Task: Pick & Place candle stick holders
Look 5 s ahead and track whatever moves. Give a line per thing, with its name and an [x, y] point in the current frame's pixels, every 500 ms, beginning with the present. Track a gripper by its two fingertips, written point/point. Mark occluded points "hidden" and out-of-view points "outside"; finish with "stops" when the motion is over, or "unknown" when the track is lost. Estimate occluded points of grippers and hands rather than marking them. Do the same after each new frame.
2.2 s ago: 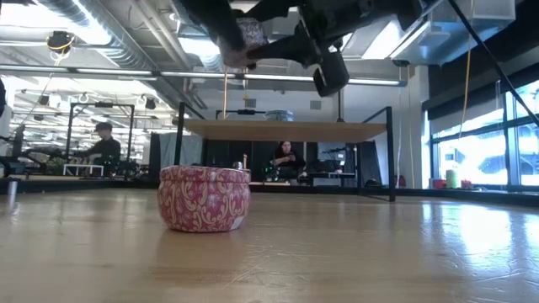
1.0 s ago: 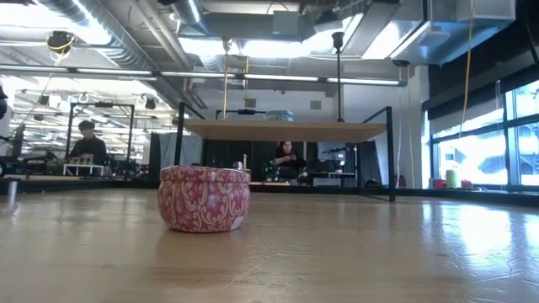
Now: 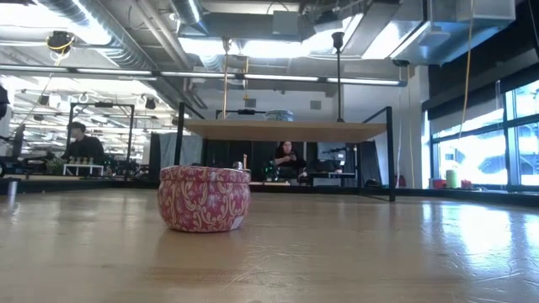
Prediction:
robot's left gripper: outside outside outside outside outside outside outside outside outside outside [297, 15]/outside

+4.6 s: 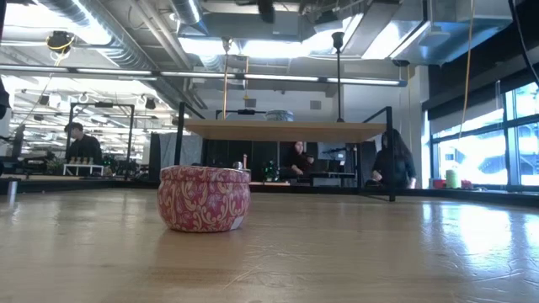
purple floral candle tin: hidden [296, 21] [259, 37] [243, 42] [240, 56] [233, 67] [241, 74] [262, 91] [264, 102] [261, 107] [264, 107]
robot's left gripper: outside [291, 25]/[299, 7] [254, 48]/[266, 32] [241, 48]/[249, 31] [237, 65]/[241, 49] [230, 76]/[234, 62] [239, 85]/[241, 70] [264, 100]/[266, 85] [263, 113]/[266, 99] [259, 116]/[262, 102] [263, 115]/[267, 100]
robot's right gripper: outside outside outside outside outside outside/[319, 3] outside outside outside outside outside

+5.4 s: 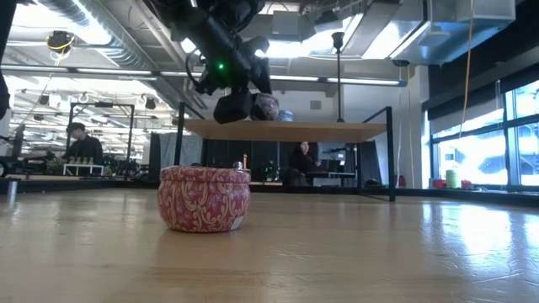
purple floral candle tin: [265, 108] [259, 108] [240, 114] stops
robot's left gripper: [265, 117]/[270, 99] [262, 110]/[266, 91] [256, 98]/[261, 79] [247, 74]/[250, 68] [225, 86]/[225, 86] [222, 102]/[222, 102] [223, 112]/[223, 112] [228, 112]/[228, 112] [229, 108]/[229, 108] [232, 106]/[232, 106] [238, 104]/[238, 104]
robot's right gripper: outside outside outside outside outside/[425, 15] [396, 32]/[398, 34] [386, 37]/[386, 38] [377, 36]/[377, 36] [377, 34]/[377, 34] [375, 30]/[376, 30] [376, 28]/[376, 28]

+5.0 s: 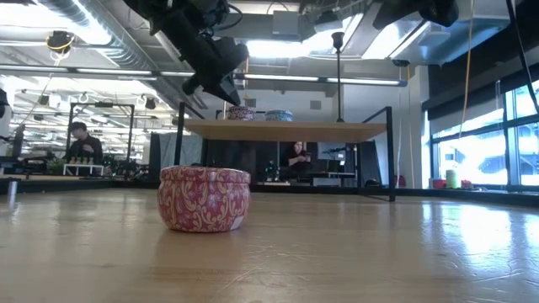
purple floral candle tin: [240, 114] [240, 114] [247, 114] [253, 114] stops
robot's left gripper: [238, 104]/[238, 104] [235, 103]/[235, 103] [231, 115]/[231, 115] [232, 109]/[232, 109] [227, 74]/[227, 74] [232, 26]/[232, 26] outside outside [215, 3]/[216, 2] [248, 14]/[249, 13] [193, 23]/[194, 23]
robot's right gripper: [376, 28]/[376, 28] [376, 28]/[376, 28] [376, 28]/[376, 29] [376, 29]/[376, 29] [376, 28]/[376, 28] [384, 1]/[384, 1] outside outside outside outside outside

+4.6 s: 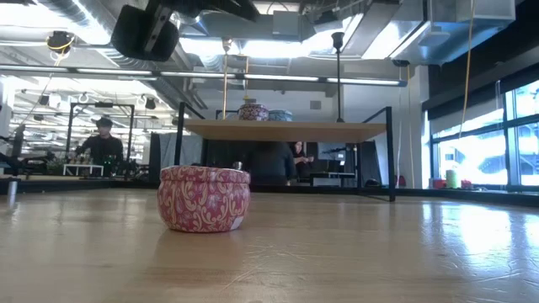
robot's left gripper: [251, 19]/[252, 18] [146, 42]/[146, 42] outside outside outside outside outside outside [7, 152]/outside [6, 171]/outside outside

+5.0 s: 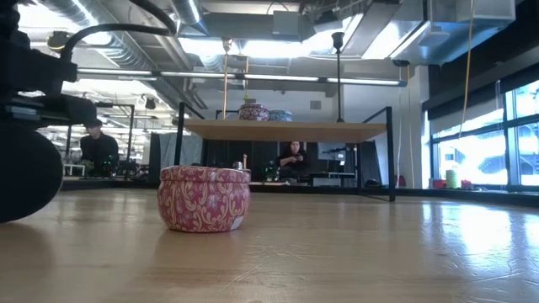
robot's left gripper: outside [55, 128]/[53, 128] outside outside outside outside outside outside outside outside outside

